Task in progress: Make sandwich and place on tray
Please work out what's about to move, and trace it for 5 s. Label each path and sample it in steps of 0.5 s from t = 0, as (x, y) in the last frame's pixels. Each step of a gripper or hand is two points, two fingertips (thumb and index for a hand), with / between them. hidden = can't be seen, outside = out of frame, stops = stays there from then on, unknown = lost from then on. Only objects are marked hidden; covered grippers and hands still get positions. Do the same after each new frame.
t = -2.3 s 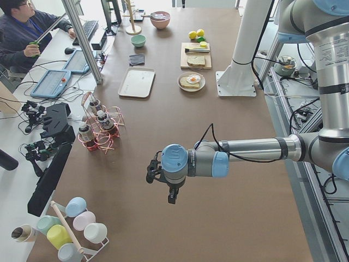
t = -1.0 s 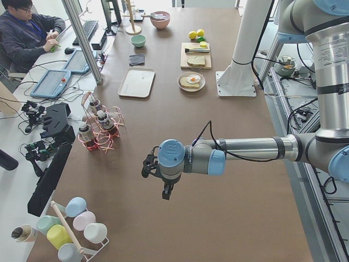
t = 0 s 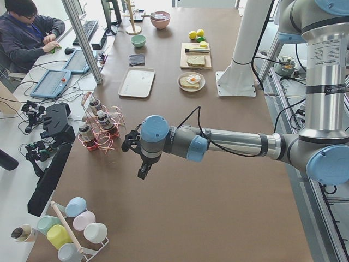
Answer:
hand on the left: (56, 43)/(60, 46) (53, 37)/(55, 41) (49, 34)/(51, 38) (47, 32)/(49, 35) stops
robot's left gripper: (144, 175)/(154, 157) (128, 148)/(140, 133) (137, 128)/(147, 115) (150, 113)/(156, 101) (163, 101)/(166, 89) (165, 99)/(168, 87) stops
robot's right gripper: (179, 1)/outside outside (172, 8)/(171, 5) (175, 26)/(175, 22) (185, 42)/(185, 38) (195, 52)/(196, 48) (199, 55)/(199, 52) (199, 57)/(199, 55) (201, 58)/(201, 56) stops

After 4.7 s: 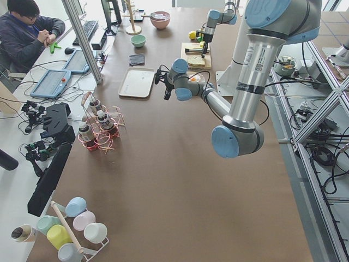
plain bread slice: (196, 61) (195, 60) (194, 60) (194, 66) (194, 72) (194, 76) (194, 76) (193, 76) stops
robot's left gripper: (165, 99)/(168, 87) (165, 99)/(168, 87) (165, 99)/(167, 87) (165, 98)/(168, 86) (165, 98)/(168, 86) (165, 98)/(168, 86) (166, 98)/(168, 86) (166, 98)/(168, 86) (170, 98)/(173, 86) (180, 97)/(182, 86) (187, 97)/(188, 86)
robot's right gripper: (202, 59)/(202, 57) (202, 59)/(202, 58) (199, 53)/(199, 53) (197, 55)/(197, 55) (199, 66)/(199, 66) (200, 74)/(200, 73) (199, 74)/(199, 74) (197, 74)/(197, 72) (182, 61)/(183, 57) (168, 39)/(167, 33) (168, 16)/(166, 10)

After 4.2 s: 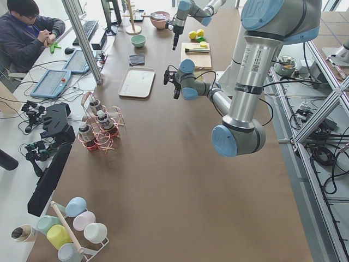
plain bread slice: (192, 78) (192, 78) (192, 79) (191, 79) (192, 79) (192, 78) (182, 77) (168, 75) (156, 75) (147, 76) (137, 78)
round white plate: (191, 82) (191, 82) (191, 82) (191, 82) (192, 81) (192, 80) (182, 79) (168, 77) (156, 76) (146, 78) (137, 79)
bread slice with fried egg: hidden hidden hidden (190, 81) (191, 81) (191, 81) (181, 79) (167, 78) (155, 77) (146, 79) (136, 80)
robot's left gripper: (175, 98)/(177, 86) (184, 97)/(186, 86) (190, 97)/(191, 86) (193, 93)/(194, 88) (194, 93)/(194, 89) (193, 92)/(193, 91) (185, 88)/(185, 88) (170, 87)/(170, 86) (152, 85)/(152, 85) (139, 85)/(139, 85) (135, 88)/(135, 88)
robot's right gripper: (174, 51)/(174, 46) (166, 26)/(165, 20) (171, 9)/(169, 4) (176, 6)/(173, 1) (176, 6)/(173, 0) (177, 6)/(174, 1) (179, 7)/(177, 2) (183, 8)/(181, 3) (185, 8)/(183, 3) stops

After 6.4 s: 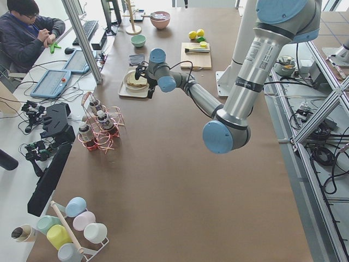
reacher tool with green handle: (67, 33) (67, 33) (67, 33) (67, 33) (67, 33) (67, 33) (67, 33) (67, 32) (67, 32) (63, 30) (48, 23)
hand on the left: (47, 30)/(49, 34) (47, 30)/(49, 34) (47, 30)/(49, 34) (47, 30)/(49, 34) (47, 30)/(49, 34) (47, 30)/(49, 34) (47, 30)/(49, 34) (50, 34)/(52, 38) (53, 39)/(56, 43) (54, 42)/(57, 46) (45, 38)/(50, 42)
hand on the right: (49, 37)/(46, 43) (49, 37)/(46, 43) (49, 37)/(46, 43) (49, 37)/(46, 43) (49, 37)/(46, 43) (49, 37)/(46, 43) (49, 37)/(46, 43) (55, 34)/(54, 39) (62, 31)/(64, 33) (65, 26)/(67, 26) (59, 21)/(57, 18)
robot's left gripper: (150, 98)/(153, 87) (147, 124)/(152, 112) (145, 158)/(153, 143) (153, 193)/(162, 174) (163, 204)/(170, 184) (166, 202)/(169, 182) stops

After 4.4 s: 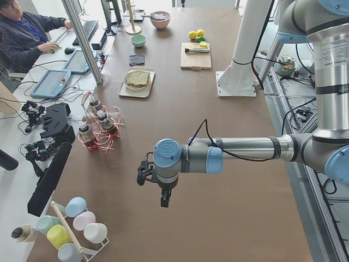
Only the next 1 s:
reacher tool with green handle: (67, 32) (51, 23) (34, 23)
hand on the left: (55, 43)/(58, 47) (47, 38)/(52, 42) (36, 36)/(42, 40)
hand on the right: (68, 28)/(71, 29) (57, 20)/(55, 16) (66, 26)/(68, 26)

